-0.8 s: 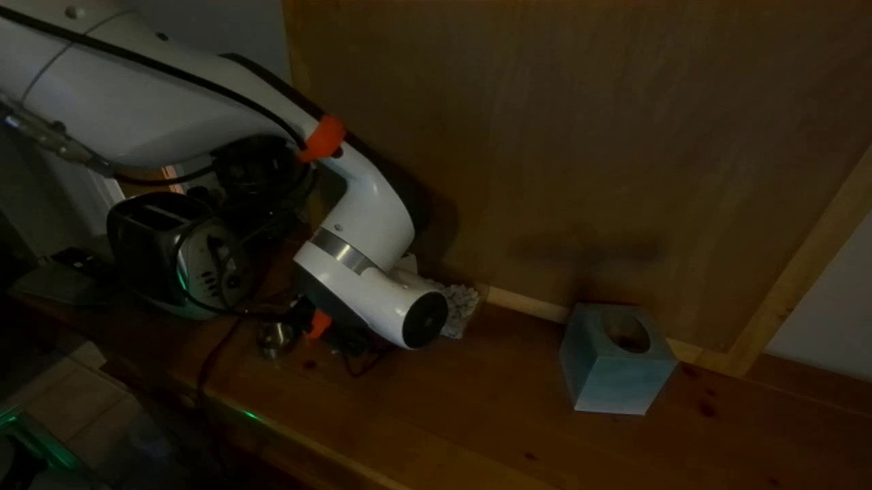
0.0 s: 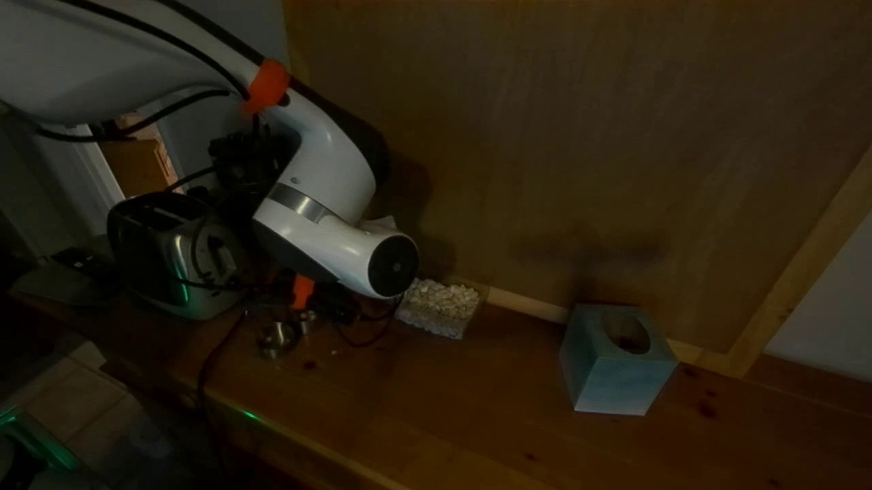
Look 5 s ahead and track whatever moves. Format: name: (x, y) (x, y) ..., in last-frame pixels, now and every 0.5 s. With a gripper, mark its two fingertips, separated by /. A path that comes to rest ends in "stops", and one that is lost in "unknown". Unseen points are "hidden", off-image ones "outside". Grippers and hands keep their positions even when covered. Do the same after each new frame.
metal spoon: hidden hidden hidden hidden hidden hidden (349, 298) (355, 305) (361, 312) (365, 321) (360, 339)
gripper: (309, 243)/(306, 241) (304, 239)/(300, 237) (320, 248)/(317, 245) (325, 245)/(322, 242) (333, 251)/(329, 249) (331, 251)/(327, 249) (356, 255)/(352, 253) (381, 283)/(377, 281) (377, 296)/(374, 294) (383, 305)/(380, 303) (390, 322)/(387, 319)

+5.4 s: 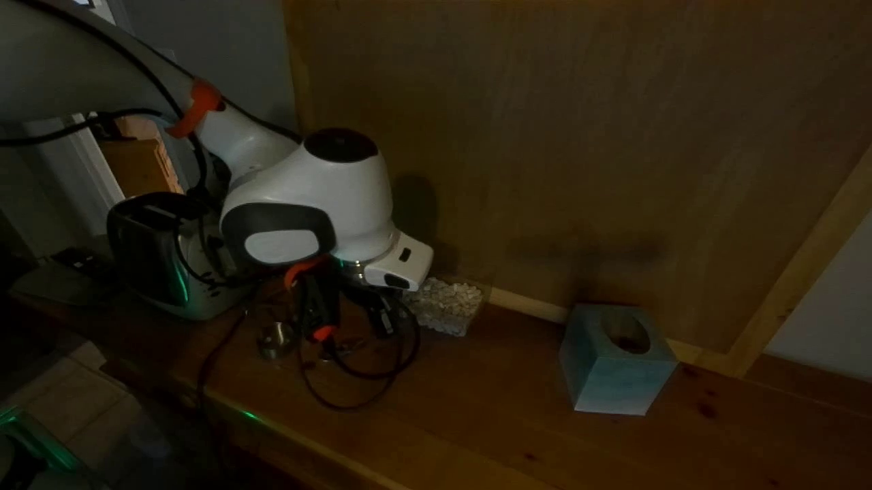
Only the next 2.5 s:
gripper: (383, 336)/(382, 332) (370, 354)/(369, 350) (369, 362)/(366, 353) (373, 361)/(363, 331) (370, 323)/(348, 289) (356, 281)/(325, 253)

